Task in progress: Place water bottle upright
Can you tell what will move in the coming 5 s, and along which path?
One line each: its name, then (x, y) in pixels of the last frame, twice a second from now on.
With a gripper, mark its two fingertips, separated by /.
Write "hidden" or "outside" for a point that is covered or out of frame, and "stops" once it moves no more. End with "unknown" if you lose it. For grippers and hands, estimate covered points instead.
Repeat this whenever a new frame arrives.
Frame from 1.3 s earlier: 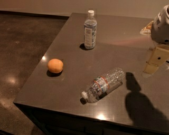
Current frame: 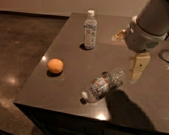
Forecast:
clear water bottle with red-edged label: (104, 83) (104, 83) (104, 83) (104, 83) (104, 83) (104, 82) (106, 72) (107, 60) (108, 49) (109, 42) (110, 38)
robot gripper with beige fingers: (112, 39)/(132, 82) (99, 51)/(125, 91) (91, 61)/(120, 99) (88, 69)/(117, 103) (90, 73)/(112, 102) (96, 75)/(109, 93) (99, 67)/(107, 81) (101, 55)/(107, 68) (103, 46)/(104, 56) (104, 40)/(103, 48) (105, 36)/(103, 42)

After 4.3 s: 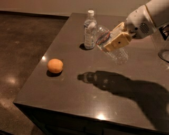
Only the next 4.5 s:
clear water bottle with red-edged label: (109, 43) (109, 39) (112, 39) (115, 42) (118, 47) (119, 49) (119, 50) (119, 51) stops
robot gripper with beige fingers: (103, 41)/(103, 50) (104, 37)/(103, 44) (107, 38)/(105, 44) (112, 41)/(108, 47) (115, 45)/(111, 51) (117, 46)/(111, 53) (118, 48)/(112, 54) (118, 49)/(112, 55) (118, 49)/(112, 56) (118, 49)/(111, 56)

